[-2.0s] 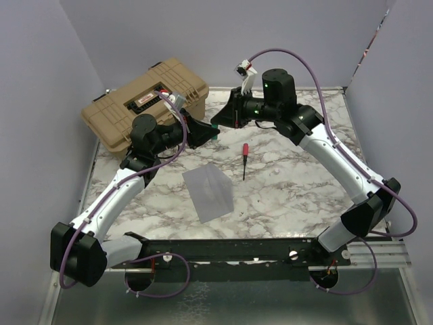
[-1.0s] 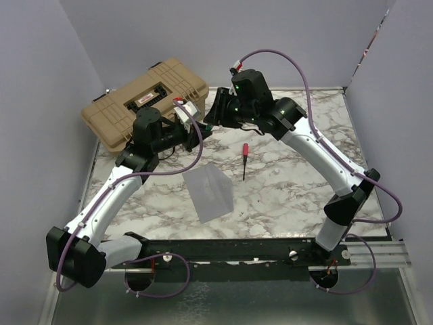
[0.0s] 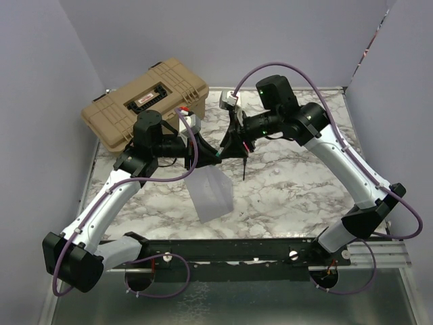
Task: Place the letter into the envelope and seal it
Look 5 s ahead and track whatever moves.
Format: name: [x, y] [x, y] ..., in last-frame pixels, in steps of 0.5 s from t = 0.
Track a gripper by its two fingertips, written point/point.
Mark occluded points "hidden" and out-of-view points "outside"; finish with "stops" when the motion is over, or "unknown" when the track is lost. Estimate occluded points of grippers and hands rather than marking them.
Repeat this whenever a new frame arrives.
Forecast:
green and white glue stick: [219, 153] [217, 154] hidden hidden [221, 151] [221, 153] [217, 145] [215, 136] [220, 146] hidden [219, 135]
robot's left gripper: [222, 157]/[222, 159] [220, 156]/[221, 158] [208, 133]/[209, 134] [214, 139]/[216, 141] [223, 154]/[224, 156] [224, 156]/[225, 158] [219, 145]/[220, 147] [217, 136]/[218, 137] [223, 150]/[223, 152] [224, 153]/[225, 155] [219, 134]/[220, 136]
robot's right gripper: [219, 156]/[220, 148] [218, 150]/[218, 150] [207, 126]/[208, 126] [216, 132]/[225, 128] [220, 151]/[221, 139] [222, 151]/[222, 147] [216, 140]/[218, 138] [206, 129]/[218, 133] [218, 144]/[225, 135] [220, 149]/[221, 148] [218, 130]/[219, 130]

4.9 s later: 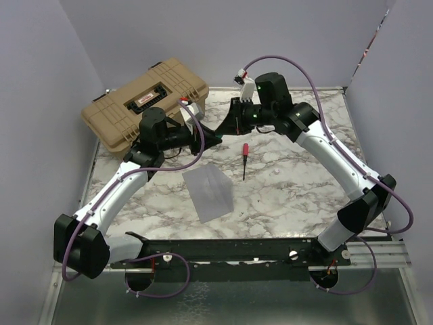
green and white glue stick: [219, 136] [216, 128] hidden [218, 127] [220, 120] [221, 117] stops
robot's left gripper: [221, 136]/[221, 138] [216, 128]/[217, 129] [216, 132]/[217, 133] [201, 119]/[216, 131] [212, 119]/[217, 124] [214, 120]/[216, 121] stops
robot's right gripper: [218, 132]/[219, 132] [212, 123]/[223, 127] [214, 130]/[216, 131] [220, 124]/[221, 124] [223, 118]/[223, 118] [224, 113]/[224, 113] [223, 114]/[223, 113] [223, 114]/[223, 113] [222, 114]/[222, 114] [222, 114]/[222, 114] [221, 117]/[221, 116]

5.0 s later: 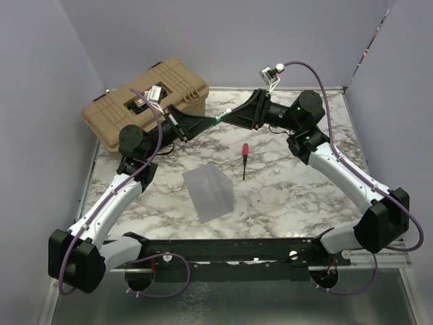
green and white glue stick: [221, 116] [222, 116] [223, 116] [223, 116] [220, 115] [218, 114] [227, 124] hidden hidden hidden hidden
robot's left gripper: [215, 118]/[215, 118] [217, 119]/[217, 119] [217, 117]/[217, 117] [217, 117]/[217, 117] [216, 114]/[215, 112] [215, 116]/[212, 111] [191, 149]/[202, 146] [194, 174]/[196, 174] [196, 180]/[196, 180] stops
robot's right gripper: [222, 117]/[221, 116] [218, 121]/[217, 120] [218, 120]/[218, 120] [219, 120]/[219, 120] [220, 118]/[219, 117] [217, 114]/[218, 113] [224, 126]/[227, 126] [215, 166]/[219, 165] [209, 184]/[212, 182] [207, 184]/[210, 182] [205, 181]/[208, 179]

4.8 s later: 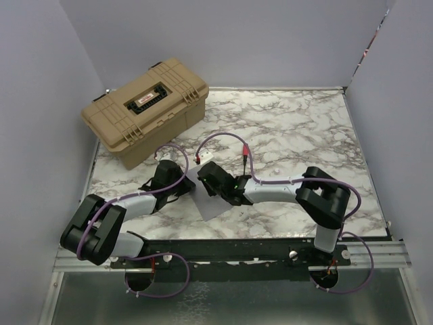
grey envelope: [210, 190] [210, 190] [209, 190] [209, 189] [209, 185] [208, 182] [205, 181] [204, 179] [203, 176] stops
robot's left gripper: [195, 184]/[195, 184] [195, 181]/[195, 181] [194, 181]/[194, 181] [195, 181]/[195, 181] [194, 180]/[194, 180] [194, 167]/[194, 167] [194, 168]/[194, 168] [194, 162]/[194, 162] [190, 168]/[190, 168] stops
robot's right gripper: [206, 183]/[209, 181] [201, 179]/[204, 177] [206, 184]/[209, 182] [208, 188]/[211, 186] [206, 177]/[209, 175] [203, 171]/[207, 169] [203, 170]/[206, 168] [203, 172]/[206, 170] [199, 169]/[202, 167] [193, 163]/[195, 161] [202, 169]/[205, 167]

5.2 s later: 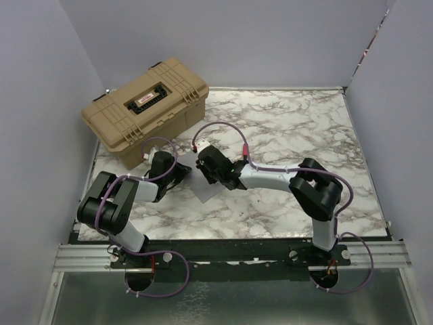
robot's right gripper: [206, 174]/[209, 171] [201, 171]/[203, 169] [195, 162]/[198, 161] [200, 174]/[203, 172] [200, 161]/[203, 159] [198, 158]/[200, 157] [203, 167]/[206, 166] [202, 173]/[205, 171] [199, 164]/[202, 162] [198, 167]/[200, 166] [196, 171]/[199, 169]

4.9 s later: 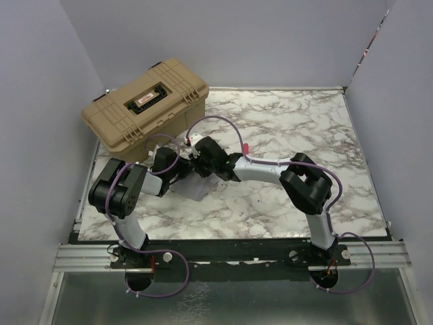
green and white glue stick: hidden hidden hidden hidden hidden [254, 165] [262, 177] [269, 186] hidden hidden hidden
robot's left gripper: [196, 164]/[196, 164] [195, 164]/[195, 164] [196, 164]/[196, 164] [196, 164]/[196, 164] [196, 163]/[196, 163] [197, 164]/[199, 162] [194, 165]/[203, 159] [184, 171]/[197, 165] [184, 173]/[185, 172] [180, 182]/[180, 181] [180, 182]/[181, 181]
robot's right gripper: [197, 170]/[199, 168] [194, 176]/[197, 174] [195, 182]/[198, 180] [199, 168]/[202, 166] [202, 163]/[205, 162] [238, 158]/[241, 159] [262, 182]/[264, 184] [263, 178]/[269, 189] [257, 177]/[259, 179] [231, 180]/[231, 180] [214, 175]/[214, 175]

